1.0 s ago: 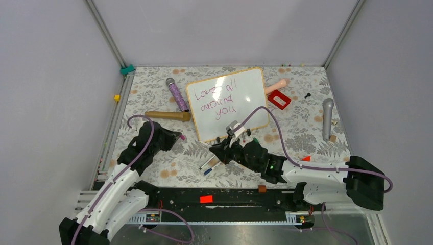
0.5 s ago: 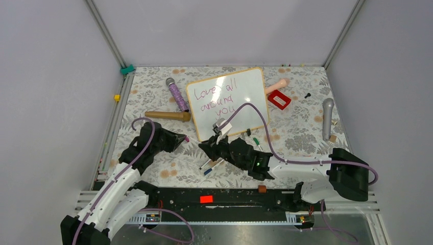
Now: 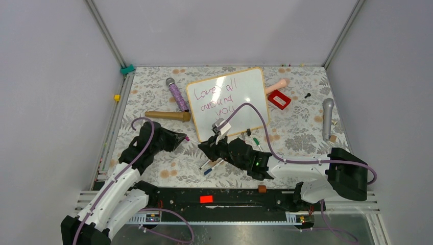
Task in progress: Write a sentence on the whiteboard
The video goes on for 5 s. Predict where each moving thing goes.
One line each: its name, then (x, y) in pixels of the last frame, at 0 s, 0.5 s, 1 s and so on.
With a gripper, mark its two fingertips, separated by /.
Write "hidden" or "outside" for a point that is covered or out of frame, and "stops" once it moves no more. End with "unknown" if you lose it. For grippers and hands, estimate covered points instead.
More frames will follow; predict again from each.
robot's left gripper: (184, 136)/(184, 135) (184, 136)/(184, 135) (184, 135)/(185, 135) (185, 135)/(185, 134) (185, 137)/(186, 137) (187, 136)/(187, 136) (187, 137)/(187, 137) (188, 138)/(188, 137) (188, 141)/(188, 141) (189, 147)/(192, 132) (178, 146)/(192, 139)
robot's right gripper: (199, 144)/(200, 144) (200, 148)/(201, 147) (201, 148)/(202, 147) (204, 149)/(205, 148) (201, 147)/(202, 146) (200, 147)/(202, 146) (198, 146)/(200, 145) (194, 143)/(195, 142) (193, 145)/(194, 144) (208, 141)/(210, 140) (243, 152)/(245, 151)

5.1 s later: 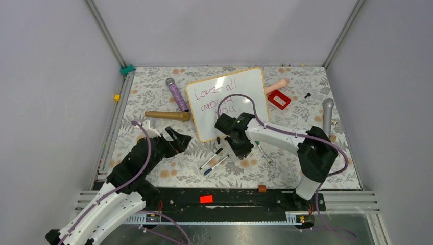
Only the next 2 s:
robot's left gripper: (176, 142)/(190, 137) (171, 139)/(187, 135) (165, 132)/(184, 130) (149, 126)/(168, 125) (148, 116)/(167, 115)
robot's right gripper: (243, 157)/(244, 156) (243, 150)/(249, 148) (247, 140)/(261, 137) (279, 132)/(293, 131) (285, 117)/(303, 119)

